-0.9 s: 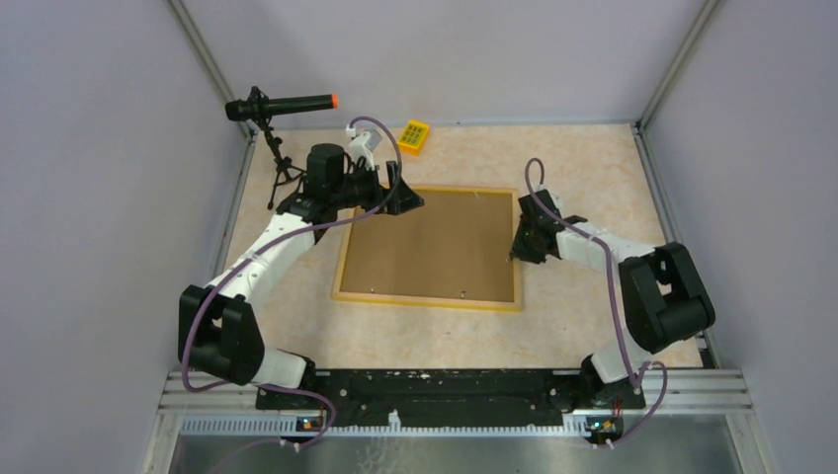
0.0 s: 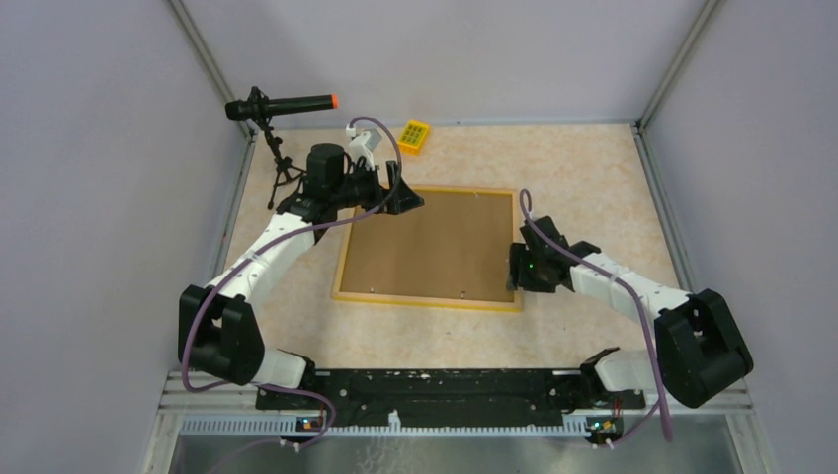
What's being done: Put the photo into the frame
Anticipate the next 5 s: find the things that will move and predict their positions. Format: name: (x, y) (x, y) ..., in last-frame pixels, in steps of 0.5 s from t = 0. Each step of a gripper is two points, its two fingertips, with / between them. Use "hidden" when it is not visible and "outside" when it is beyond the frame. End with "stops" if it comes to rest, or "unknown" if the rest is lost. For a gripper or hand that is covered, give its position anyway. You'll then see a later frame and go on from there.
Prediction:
yellow picture frame with photo: (431, 245) (431, 245) (433, 244) (436, 244) (435, 242) (436, 243) (437, 244) (437, 238) (451, 213) (464, 182) (501, 223)
robot's left gripper: (398, 199)/(423, 201) (410, 202)/(434, 208) (445, 222)/(463, 251) (483, 295)/(490, 339) (452, 277)/(463, 311) (451, 277)/(460, 311) (445, 273)/(447, 286) (444, 270)/(445, 278) (461, 233)/(466, 242) (461, 168)/(469, 172) (469, 204)/(473, 202)
robot's right gripper: (509, 286)/(529, 288) (512, 297)/(520, 298) (519, 300)/(520, 300) (522, 301)/(523, 302) (520, 300)/(521, 300) (522, 301)/(523, 301) (526, 296)/(527, 297) (509, 244)/(545, 248) (592, 206)/(633, 208) (586, 214)/(629, 218) (581, 219)/(623, 223)

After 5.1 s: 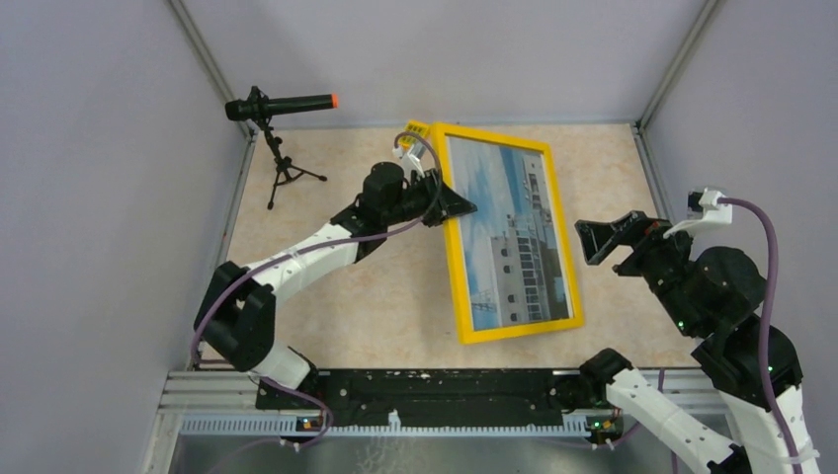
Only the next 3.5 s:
yellow picture frame with photo: (508, 232) (540, 240) (570, 247) (562, 223) (568, 210) stops
robot's left gripper: (472, 208)/(476, 206) (491, 216)/(494, 212) (525, 222)/(528, 218) (522, 200)/(524, 196) (523, 210)/(532, 191) (510, 234)/(526, 206) (501, 239)/(519, 217) (464, 215)/(495, 209)
robot's right gripper: (580, 219)/(622, 224) (575, 222)/(616, 225) (570, 227)/(610, 231) (568, 229)/(608, 232) (568, 230)/(607, 233) (569, 228)/(609, 233) (573, 226)/(614, 231) (578, 223)/(621, 224)

